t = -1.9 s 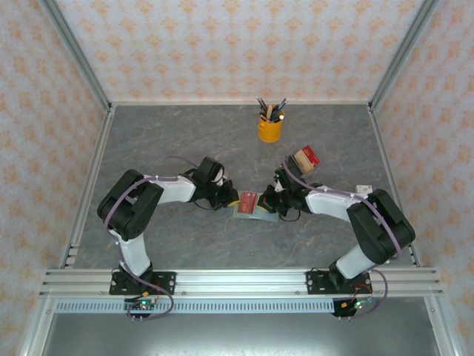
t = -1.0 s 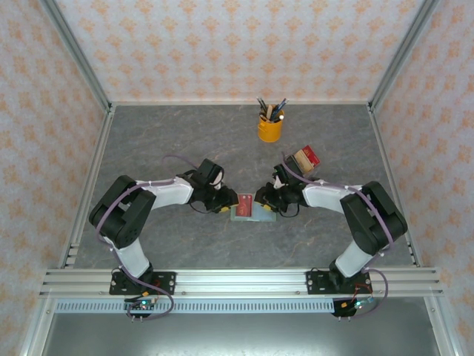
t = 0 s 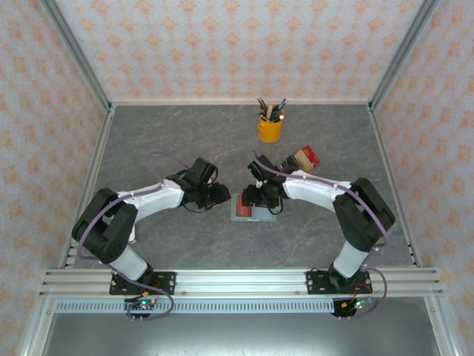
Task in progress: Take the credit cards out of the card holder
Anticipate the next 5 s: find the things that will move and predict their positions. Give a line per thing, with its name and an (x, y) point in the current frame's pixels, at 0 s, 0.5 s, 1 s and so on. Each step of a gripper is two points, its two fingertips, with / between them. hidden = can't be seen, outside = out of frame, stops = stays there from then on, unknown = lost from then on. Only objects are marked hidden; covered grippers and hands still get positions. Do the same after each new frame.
robot's left gripper: (220, 202)/(228, 198) (227, 202)/(234, 198) (234, 204)/(238, 201) (238, 198)/(243, 196) (236, 198)/(241, 196) (234, 199)/(239, 198) (233, 194)/(239, 192) (236, 197)/(243, 195) (237, 198)/(243, 196) (241, 199)/(243, 198) (246, 197)/(247, 196)
robot's right gripper: (247, 203)/(260, 204) (251, 206)/(259, 206) (252, 206)/(258, 206) (252, 206)/(258, 206) (252, 206)/(257, 207) (252, 207)/(257, 207) (252, 207)/(257, 207) (252, 207)/(257, 207) (252, 207)/(257, 208) (251, 206)/(256, 207) (257, 200)/(263, 203)

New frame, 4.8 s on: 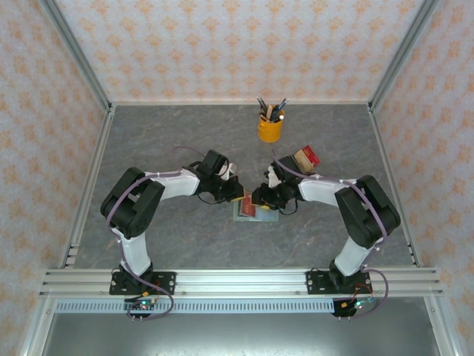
pale green card holder: (256, 208) (256, 206) (257, 206) (257, 205) (258, 204) (257, 198) (257, 191) (256, 186) (255, 185) (254, 185) (253, 182)
red credit card: (248, 204) (250, 203) (250, 202) (250, 202) (250, 202) (251, 194) (250, 186) (249, 181) (248, 181) (246, 180) (246, 178)
dark grey credit card: (247, 205) (247, 204) (247, 203) (247, 203) (249, 203) (248, 196) hidden hidden hidden (246, 184) (245, 181)
robot's left gripper: (244, 197)/(245, 197) (246, 194)/(246, 194) (245, 193)/(245, 193) (246, 195)/(250, 192) (246, 199)/(246, 199) (247, 191)/(247, 191) (245, 184)/(245, 184) (246, 179)/(246, 179) (246, 178)/(246, 178) (242, 179)/(242, 178) (241, 177)/(241, 177)
robot's right gripper: (253, 203)/(259, 205) (253, 194)/(258, 198) (253, 198)/(258, 202) (250, 197)/(255, 201) (252, 196)/(257, 201) (255, 194)/(257, 198) (256, 188)/(257, 190) (257, 183)/(258, 185) (259, 183)/(259, 184) (259, 187)/(259, 187) (256, 180)/(257, 182)

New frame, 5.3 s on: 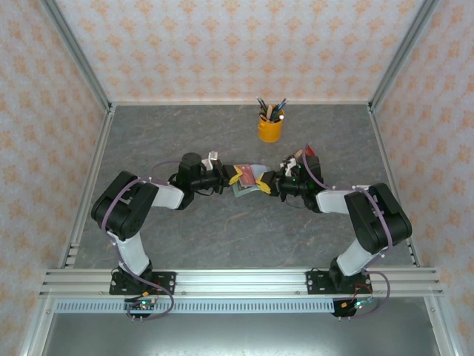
pale green card holder: (253, 179) (252, 176) (252, 175) (254, 180) (253, 179) (253, 180) (254, 179) (252, 182) (250, 182) (246, 187) (242, 191)
red credit card: (246, 176) (246, 173) (245, 172) (247, 176) (247, 176) (247, 176) (247, 175) (246, 178) (243, 179) (238, 184) (232, 190)
robot's left gripper: (241, 173)/(241, 173) (242, 171)/(242, 171) (241, 171)/(242, 171) (242, 175)/(242, 174) (242, 174)/(242, 174) (242, 175)/(242, 174) (244, 174)/(244, 174) (242, 176)/(243, 176) (239, 177)/(239, 176) (235, 182)/(237, 180) (232, 190)/(234, 189)

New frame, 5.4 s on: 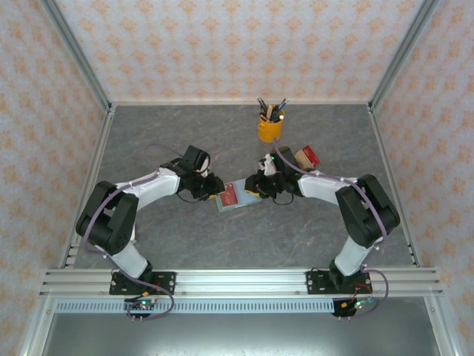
red credit card: (228, 194) (229, 194) (230, 193) (230, 193) (231, 193) (233, 195) (233, 195) (233, 195) (236, 193) (244, 190) (249, 184)
robot's right gripper: (244, 189)/(247, 191) (238, 196)/(241, 197) (237, 196)/(240, 197) (235, 196)/(238, 197) (238, 197)/(238, 197) (244, 197)/(244, 197) (245, 194)/(245, 194) (239, 193)/(242, 195) (238, 194)/(239, 194) (249, 191)/(249, 191) (257, 183)/(257, 183)

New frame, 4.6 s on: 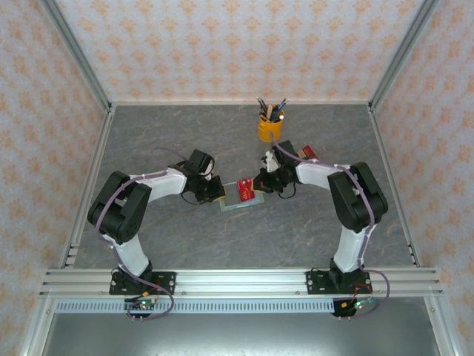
red credit card: (246, 190) (250, 182) (269, 159) (307, 148) (314, 152) (313, 155) (313, 156) hidden (311, 156) stops
robot's left gripper: (222, 197)/(223, 196) (221, 192)/(229, 188) (210, 188)/(226, 179) (187, 185)/(210, 176) (185, 187)/(209, 179) (186, 188)/(210, 180) (187, 189)/(210, 180) (178, 197)/(200, 186) (179, 198)/(201, 186) (190, 196)/(210, 184) (210, 196)/(221, 189)
robot's right gripper: (253, 189)/(253, 189) (256, 182)/(256, 182) (274, 159)/(274, 159) (311, 143)/(311, 143) (321, 145)/(321, 145) (316, 151)/(316, 151) (309, 147)/(320, 145) (244, 187)/(259, 184) (228, 197)/(244, 193) (234, 195)/(243, 193) (240, 194)/(244, 193)

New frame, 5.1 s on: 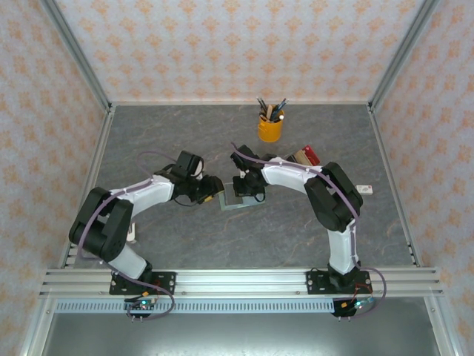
robot's left gripper: (214, 196)/(223, 190) (223, 193)/(230, 189) (225, 194)/(232, 189) (228, 193)/(234, 190) (231, 192)/(236, 189) (222, 191)/(228, 188) (224, 196)/(229, 194) (225, 199)/(230, 197) stops

